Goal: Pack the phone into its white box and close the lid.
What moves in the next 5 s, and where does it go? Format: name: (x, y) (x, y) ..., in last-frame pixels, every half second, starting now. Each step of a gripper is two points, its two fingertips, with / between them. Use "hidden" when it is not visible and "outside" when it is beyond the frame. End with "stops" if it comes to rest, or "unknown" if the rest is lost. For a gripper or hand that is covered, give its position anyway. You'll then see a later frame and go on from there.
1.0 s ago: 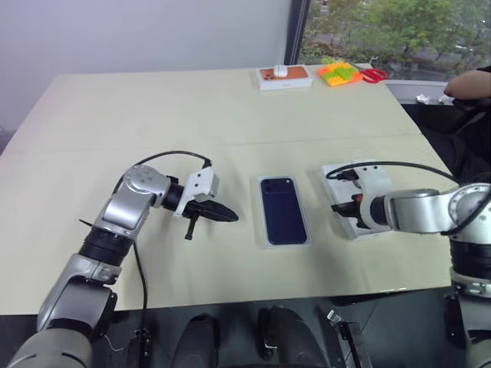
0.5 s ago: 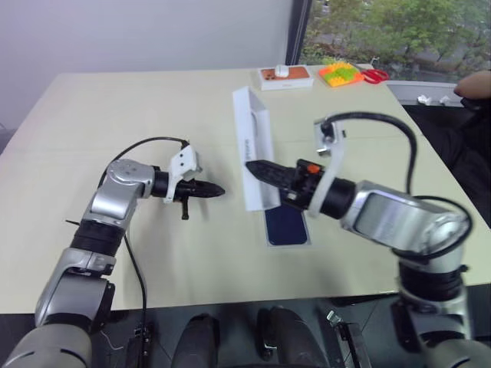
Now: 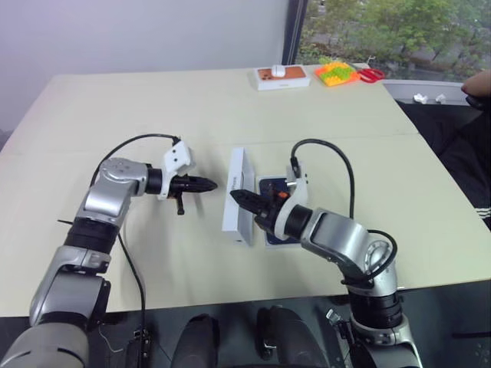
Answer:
white box lid with blue phone picture: (239, 197) (237, 205) (265, 204) (274, 217) (266, 218) (273, 214) (281, 209) (285, 207) (285, 208) stops
left gripper: (217, 185)/(216, 187) (229, 196)/(228, 199) (259, 202)/(259, 205) (233, 178)/(232, 180) (230, 202)/(229, 204) (240, 206)/(240, 208) (253, 201)/(252, 203) (262, 195)/(261, 197) (268, 188)/(267, 191) (273, 182)/(272, 184) (239, 163)/(238, 165)
right gripper: (230, 192)/(233, 196) (248, 170)/(255, 178) (282, 190)/(288, 196) (295, 179)/(301, 186) (315, 192)/(319, 197) (313, 194)/(316, 199) (309, 196)/(311, 200) (306, 200)/(307, 203) (301, 215)/(303, 218) (297, 231)/(298, 233) (315, 206)/(317, 208)

